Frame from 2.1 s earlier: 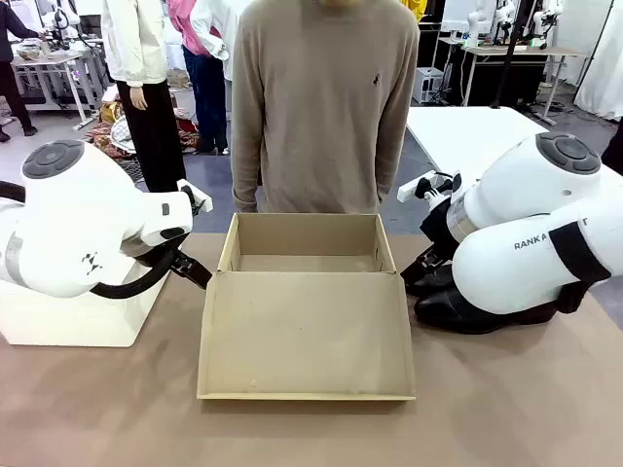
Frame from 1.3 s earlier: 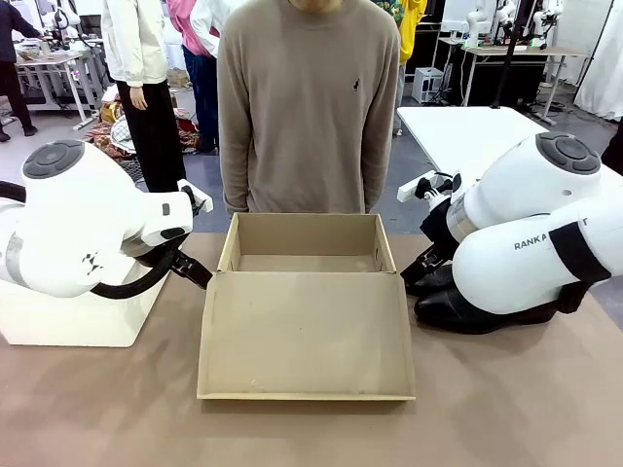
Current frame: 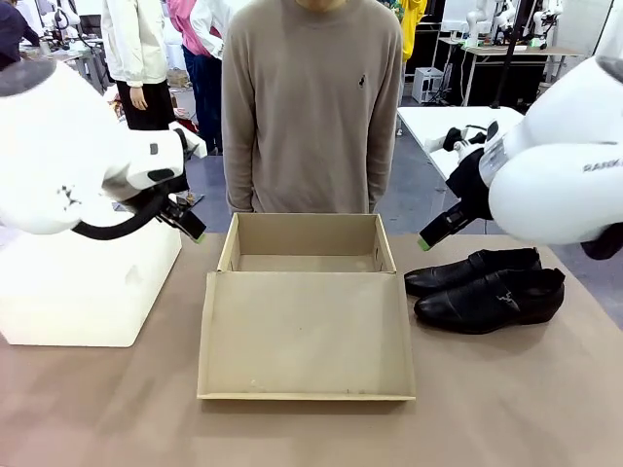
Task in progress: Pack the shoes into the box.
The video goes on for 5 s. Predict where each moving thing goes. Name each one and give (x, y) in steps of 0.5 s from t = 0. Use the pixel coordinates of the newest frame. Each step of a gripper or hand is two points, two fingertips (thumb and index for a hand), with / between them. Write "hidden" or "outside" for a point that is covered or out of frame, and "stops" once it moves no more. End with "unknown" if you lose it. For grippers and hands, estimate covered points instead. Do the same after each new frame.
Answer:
white tissue paper: (92, 255) (92, 255) (92, 255) (92, 255) (92, 255) (92, 255) (92, 255) (118, 227) (182, 158) (246, 118) (296, 200)
hand on the left: outside outside outside outside outside outside (165, 202)/(155, 205) (166, 224)/(155, 225) (239, 145)/(232, 154) (299, 91)/(299, 104) (299, 139)/(312, 141)
hand on the right: outside outside outside outside outside outside outside outside outside (313, 123)/(268, 168) (361, 206)/(351, 218)
robot's left gripper: (200, 241)/(166, 221) (192, 217)/(159, 195) (182, 181)/(156, 156) (161, 166)/(145, 141) (155, 167)/(141, 144) stops
robot's right gripper: (457, 227)/(423, 246) (464, 209)/(431, 229) (477, 184)/(452, 206) (493, 164)/(478, 184) (492, 159)/(478, 178) (491, 160)/(477, 180) (493, 161)/(479, 181) (498, 158)/(486, 178) (528, 137)/(524, 162) (536, 135)/(551, 166) (533, 136)/(552, 167)

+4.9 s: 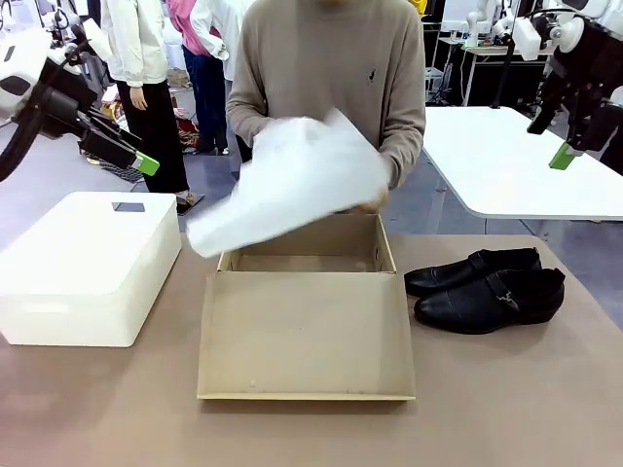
white tissue paper: (295, 183) (300, 267) (303, 272) (305, 282) (306, 294) (306, 302) (308, 307) stops
hand on the left: (307, 126)/(319, 131) (271, 187)/(282, 181) (324, 153)/(341, 159) (329, 178)/(335, 197) (325, 269)/(315, 305) (355, 289)/(349, 327) (337, 268)/(338, 297) (295, 232)/(298, 246) (289, 233)/(276, 244) (293, 210)/(288, 222) (292, 165)/(300, 163)
hand on the right: (358, 195)/(343, 208) (370, 252)/(386, 257) (365, 254)/(387, 266) (363, 233)/(384, 252) (356, 234)/(373, 240) (334, 238)/(346, 256) (327, 248)/(340, 266) (328, 250)/(343, 265) (323, 214)/(336, 238) (339, 213)/(336, 225) (350, 189)/(342, 194)
robot's right gripper: (533, 136)/(552, 167) (533, 136)/(552, 168) (509, 145)/(523, 176) (512, 168)/(526, 198) (516, 192)/(534, 219) (516, 192)/(533, 220) (511, 197)/(527, 224) (508, 212)/(521, 238) (500, 228)/(511, 253) (495, 239)/(507, 263) (497, 243)/(508, 267)

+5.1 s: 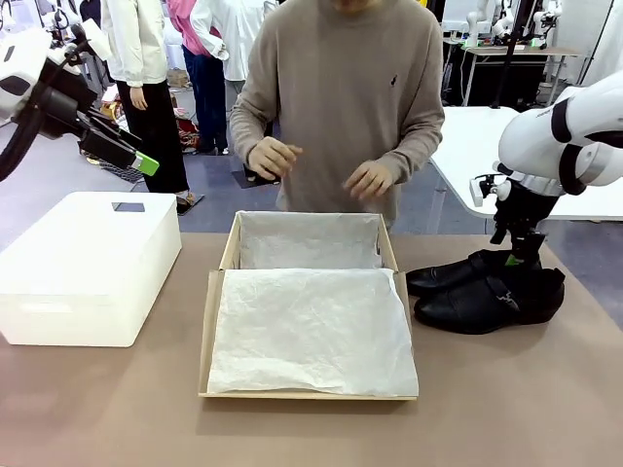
black leather shoe: (477, 273) (477, 273) (478, 273) (480, 273) (486, 258) (485, 234) (472, 212) (462, 195) (462, 196) (437, 195) (381, 195)
hand on the left: (292, 156)/(302, 151) (279, 199)/(274, 206) outside outside outside outside outside outside outside outside outside
hand on the right: (352, 184)/(344, 188) (395, 230)/(398, 240) outside outside outside outside outside outside outside outside outside
robot's right gripper: (497, 244)/(508, 268) (495, 248)/(506, 268) (497, 257)/(502, 265) (500, 258)/(501, 259) (506, 250)/(507, 250) (516, 215)/(516, 215) (509, 183)/(510, 184) (485, 176)/(485, 176) (486, 178)/(487, 178) (471, 178)/(472, 179) (414, 177)/(414, 177)

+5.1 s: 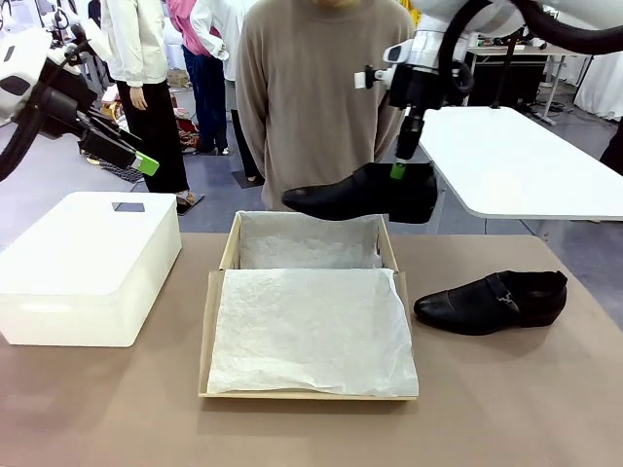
black leather shoe: (369, 195) (333, 204) (326, 227) (323, 238) (321, 249) (318, 261) (318, 268) stops
robot's right gripper: (402, 178)/(402, 178) (362, 188)/(362, 188) (353, 209)/(353, 210) (347, 222)/(347, 223) (345, 234)/(345, 235) (344, 244)/(344, 245) (341, 245)/(342, 247) (341, 235)/(342, 243) (341, 216)/(343, 227) (341, 217)/(343, 228) (359, 184)/(362, 195)

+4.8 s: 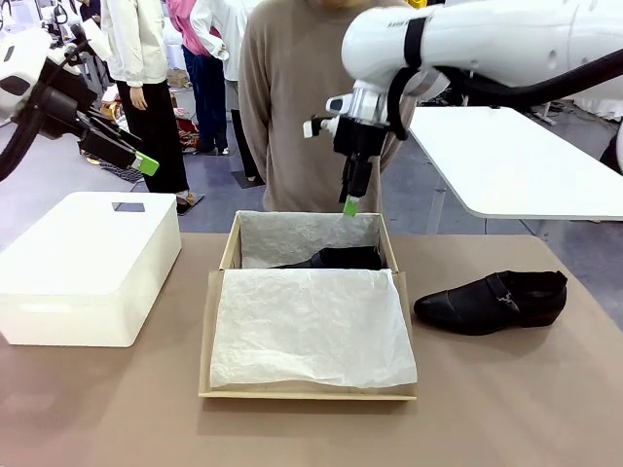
white tissue paper: (311, 305) (311, 305) (311, 305) (311, 305) (311, 305) (311, 305) (311, 305) (311, 306) (311, 306) (311, 306) (310, 290)
black leather shoe: (318, 272) (318, 272) (318, 272) (318, 272) (318, 272) (314, 266) (308, 254) stops
hand on the left: outside outside outside outside outside outside outside outside (257, 220)/(246, 231) (252, 205)/(238, 219) (249, 180)/(240, 193)
hand on the right: outside outside outside (338, 166)/(343, 177) (336, 224)/(337, 233) (329, 243)/(330, 251) (319, 236)/(322, 245) (319, 243)/(323, 253) (323, 249)/(327, 263) (339, 218)/(343, 227) (364, 191)/(357, 202)
robot's right gripper: (345, 206)/(348, 217) (393, 160)/(398, 176) (447, 160)/(451, 182) (459, 176)/(465, 198) (459, 175)/(464, 196) (459, 175)/(464, 197) (480, 181)/(492, 204) (517, 194)/(528, 220) (523, 206)/(535, 232) (523, 206)/(534, 232) (527, 216)/(538, 243)

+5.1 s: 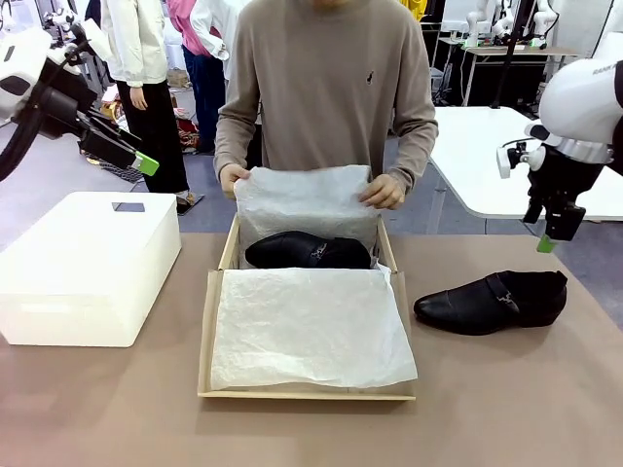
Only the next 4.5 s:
white tissue paper: (310, 286) (311, 312) (310, 311) (310, 310) (309, 305) stops
hand on the left: (249, 175)/(241, 188) (251, 227)/(263, 240) (265, 237)/(272, 252) (278, 248)/(280, 265) (278, 241)/(285, 260) (283, 147)/(286, 160) outside outside outside outside
hand on the right: (369, 187)/(359, 199) (369, 243)/(379, 235) (340, 237)/(352, 251) (311, 231)/(325, 266) (316, 235)/(334, 266) (367, 164)/(370, 177) outside outside outside outside
robot's right gripper: (528, 221)/(540, 248) (533, 243)/(545, 270) (530, 258)/(543, 285) (522, 264)/(535, 291) (516, 258)/(528, 284) (513, 266)/(526, 292) (508, 271)/(520, 296) (509, 279)/(518, 298) (513, 286)/(516, 292) (516, 287)/(517, 288)

